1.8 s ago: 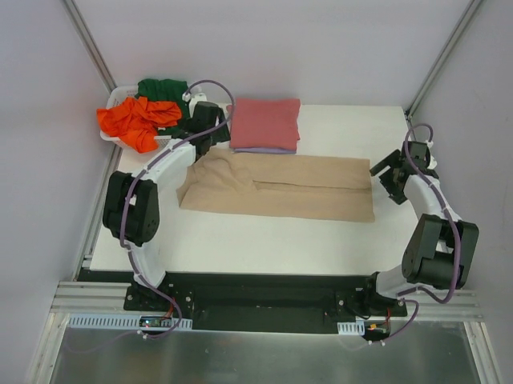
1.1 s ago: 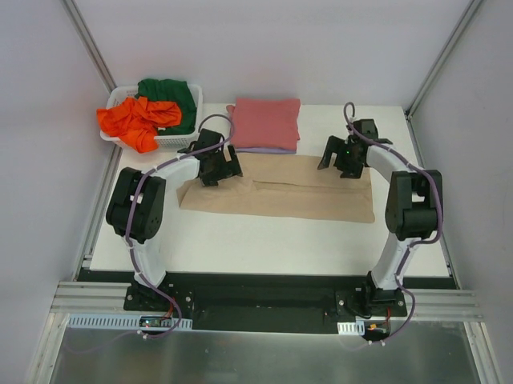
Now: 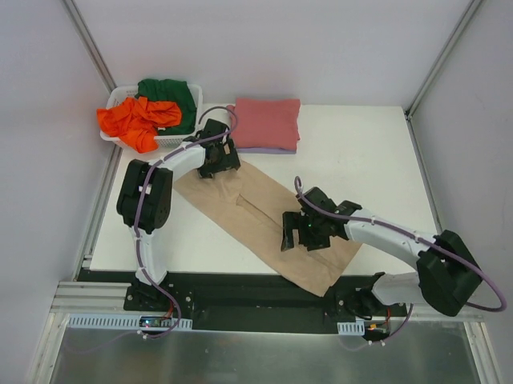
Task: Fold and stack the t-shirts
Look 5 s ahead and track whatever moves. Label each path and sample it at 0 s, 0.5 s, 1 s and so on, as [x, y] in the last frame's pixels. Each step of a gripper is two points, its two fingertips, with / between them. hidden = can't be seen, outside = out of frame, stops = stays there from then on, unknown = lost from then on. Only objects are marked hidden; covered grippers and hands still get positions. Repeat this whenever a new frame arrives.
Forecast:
tan t-shirt: [265, 218] [265, 216] [265, 216] [265, 216] [265, 216] [265, 216] [265, 216] [265, 216] [263, 214] [258, 205] [257, 205]
robot's left gripper: [212, 175]/[236, 168] [194, 171]/[220, 161] [188, 187]/[210, 175] [188, 188]/[210, 175] [188, 188]/[209, 174] [186, 188]/[207, 174] [187, 187]/[207, 173] [228, 182]/[253, 181] [239, 212]/[264, 213] [234, 197]/[259, 197] [295, 238]/[315, 256]
robot's right gripper: [282, 249]/[307, 249] [245, 187]/[268, 188] [230, 181]/[247, 184] [231, 179]/[237, 180] [235, 182]/[235, 182] [245, 179]/[245, 179] [243, 177]/[259, 180] [301, 184]/[324, 192] [305, 234]/[329, 240] [303, 218]/[326, 225] [344, 214]/[364, 230]

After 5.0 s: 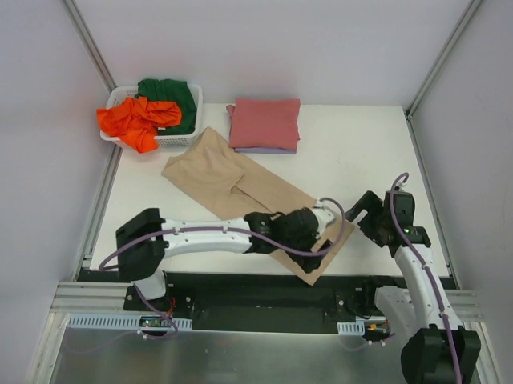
tan t-shirt: [257, 205] [257, 205] [257, 205] [258, 205] [259, 206] [259, 210] [253, 207] [248, 205] stops
robot's left gripper: [300, 244]/[318, 263] [309, 260]/[319, 276] [315, 260]/[317, 262] [316, 261]/[316, 262] [320, 265]/[320, 266] [332, 266]/[333, 266] [290, 236]/[291, 237] [262, 223]/[263, 223] [253, 220]/[254, 220] [227, 218]/[252, 220] [244, 214]/[270, 219]
robot's right gripper: [344, 215]/[364, 232] [336, 223]/[354, 240] [334, 225]/[351, 242] [337, 228]/[345, 236] [342, 234]/[342, 234] [351, 229]/[351, 230] [322, 204]/[322, 204] [290, 189]/[290, 189] [279, 189]/[279, 189] [264, 182]/[285, 186] [286, 182]/[311, 188]

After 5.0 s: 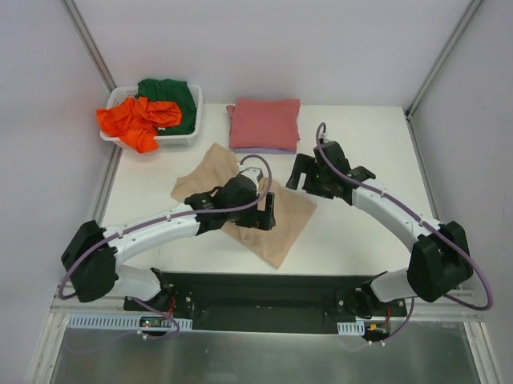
tan t-shirt: [246, 204] [246, 204] [246, 204] [246, 204] [246, 204] [246, 204] [246, 204] [248, 204] [264, 208] [296, 218] [296, 215]
robot's left gripper: [248, 217]/[274, 222] [234, 223]/[260, 228] [230, 209]/[258, 214] [282, 247]/[299, 261] [279, 255]/[289, 265] [277, 260]/[283, 265] [278, 260]/[278, 260] [278, 260]/[278, 260] [296, 263]/[296, 264] [341, 263]/[341, 263] [311, 244]/[311, 245]
robot's right gripper: [287, 185]/[312, 191] [291, 197]/[313, 204] [316, 196]/[338, 207] [319, 202]/[340, 213] [320, 205]/[341, 217] [318, 207]/[339, 219] [309, 210]/[326, 223] [308, 213]/[310, 215] [326, 211]/[326, 211] [363, 199]/[363, 199] [348, 187]/[348, 187]

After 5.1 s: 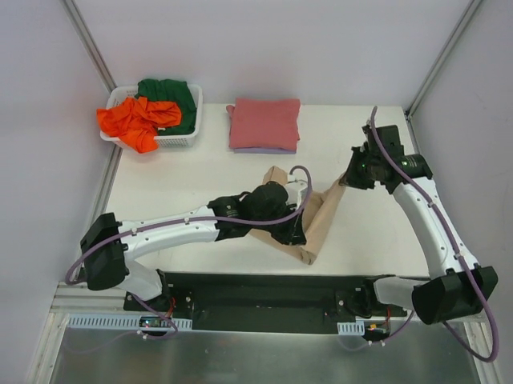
tan t-shirt: [295, 214] [289, 209] [284, 205] [280, 203] [277, 202] [277, 202] [277, 207] [274, 218] stops
robot's left gripper: [305, 240]/[306, 241] [276, 225]/[276, 225] [256, 218]/[257, 219] [245, 215]/[246, 215] [220, 216]/[239, 213] [241, 207]/[264, 205] [243, 208]/[266, 205] [239, 187]/[262, 186] [247, 240]/[270, 244] [242, 237]/[266, 241] [223, 222]/[246, 217]
robot's right gripper: [342, 182]/[342, 182] [310, 166]/[310, 166] [290, 162]/[290, 162] [275, 163]/[276, 163] [260, 156]/[282, 160] [271, 167]/[292, 173] [281, 187]/[298, 198] [282, 207]/[301, 217] [277, 185]/[296, 196] [279, 182]/[297, 192] [301, 199]/[323, 205]

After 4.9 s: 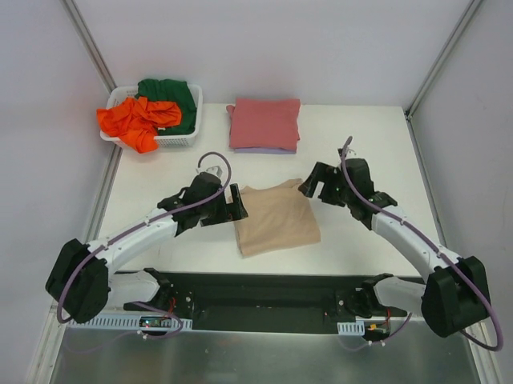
tan t-shirt: [277, 218] [277, 218] [277, 218] [273, 203] [270, 159] [267, 126] [264, 112] [263, 115] [263, 117] stops
robot's left gripper: [222, 219]/[247, 214] [227, 228]/[243, 225] [242, 224]/[242, 224] [239, 215]/[240, 215] [241, 165]/[242, 165] [235, 111]/[236, 111] [233, 106]/[234, 106] [232, 110]/[233, 110] [231, 116]/[234, 116] [217, 113]/[235, 112] [203, 98]/[231, 96]
robot's right gripper: [300, 188]/[322, 194] [300, 214]/[322, 219] [296, 216]/[305, 218] [299, 214]/[300, 214] [298, 164]/[298, 164] [297, 119]/[298, 119] [290, 117]/[290, 117] [289, 120]/[289, 120] [288, 120]/[290, 121] [299, 115]/[311, 121] [321, 117]/[344, 127]

